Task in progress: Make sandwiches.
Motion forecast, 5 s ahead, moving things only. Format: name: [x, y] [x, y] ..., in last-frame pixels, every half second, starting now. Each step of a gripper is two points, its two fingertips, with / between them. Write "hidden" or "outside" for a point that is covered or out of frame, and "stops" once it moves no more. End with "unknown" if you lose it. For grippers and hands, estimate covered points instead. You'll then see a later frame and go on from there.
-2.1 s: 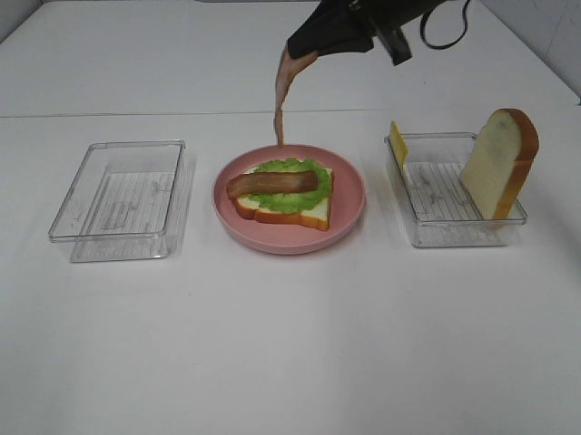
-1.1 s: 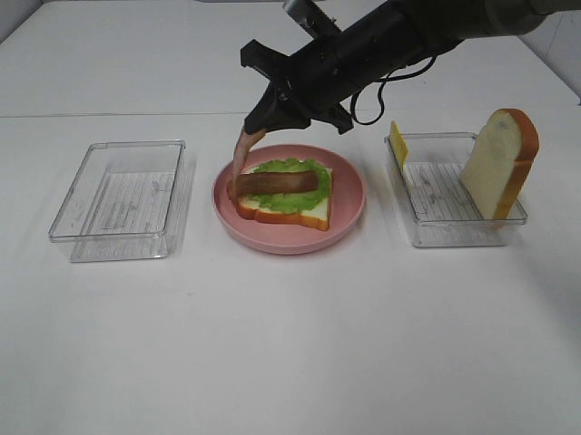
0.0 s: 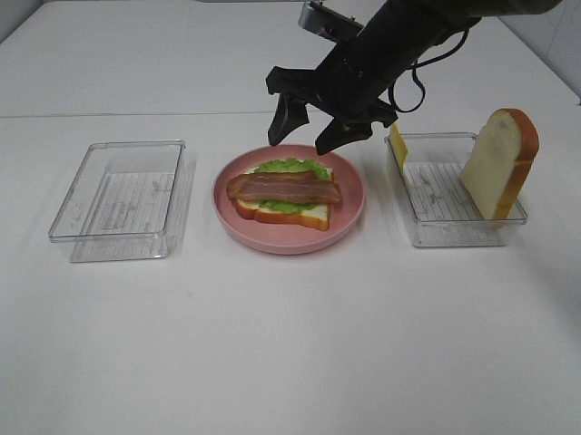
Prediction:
yellow cheese slice: [399, 150] [399, 150] [399, 150] [399, 150] [399, 150] [399, 150] [392, 126] [384, 95] [344, 102] [289, 126] [248, 148]
black robot gripper: [273, 145]/[320, 153] [337, 118]/[388, 112] [355, 127]/[405, 117] [370, 138]/[419, 127] [376, 148]/[416, 138] [390, 152]/[404, 147] [389, 124]/[397, 120] [384, 88]/[391, 84] [344, 89]/[350, 88] [287, 109]/[292, 112] [244, 130]/[248, 136]

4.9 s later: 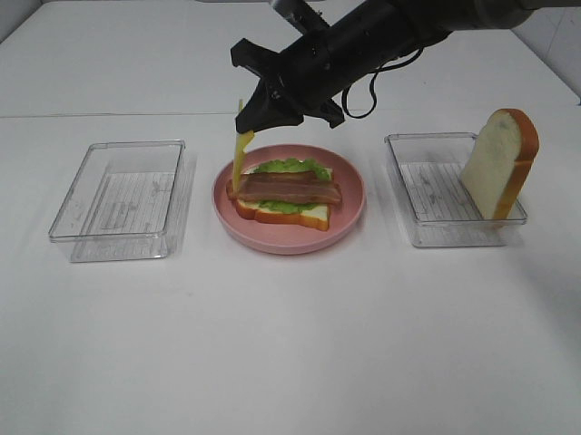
yellow cheese slice: [241, 148] [247, 145] [235, 140] [249, 159] [266, 176] [283, 184] stops
black robot gripper: [237, 126]/[241, 132] [243, 127]/[248, 134] [232, 119]/[237, 126] [251, 144]/[256, 151] [276, 162]/[287, 167] [287, 167]/[316, 171] [330, 121]/[374, 113] [448, 99]/[506, 93] [483, 111]/[546, 107] [484, 133]/[536, 128] [494, 135]/[527, 127]

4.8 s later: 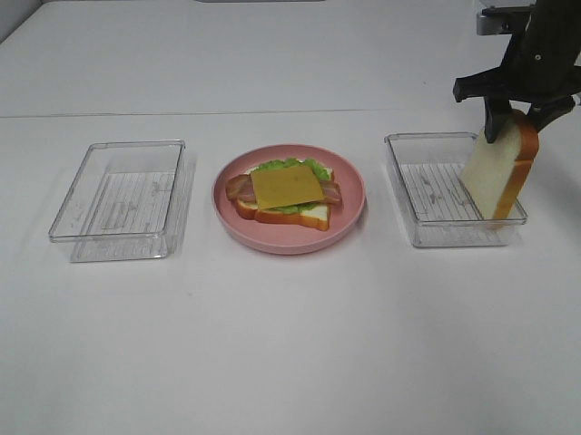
white bread slice: [499, 164] [504, 151] [445, 101] [351, 127] [270, 152] [270, 160] [271, 166] [280, 173] [282, 178] stops
black robot gripper: [490, 142]/[528, 135] [500, 124]/[525, 115] [451, 71]/[482, 64] [360, 98]/[390, 99] [282, 124]/[310, 130] [284, 135]/[310, 142] [280, 130]/[314, 147] [289, 142]/[332, 166] [331, 134]/[388, 150] [428, 97]/[499, 89] [562, 197]/[572, 193]

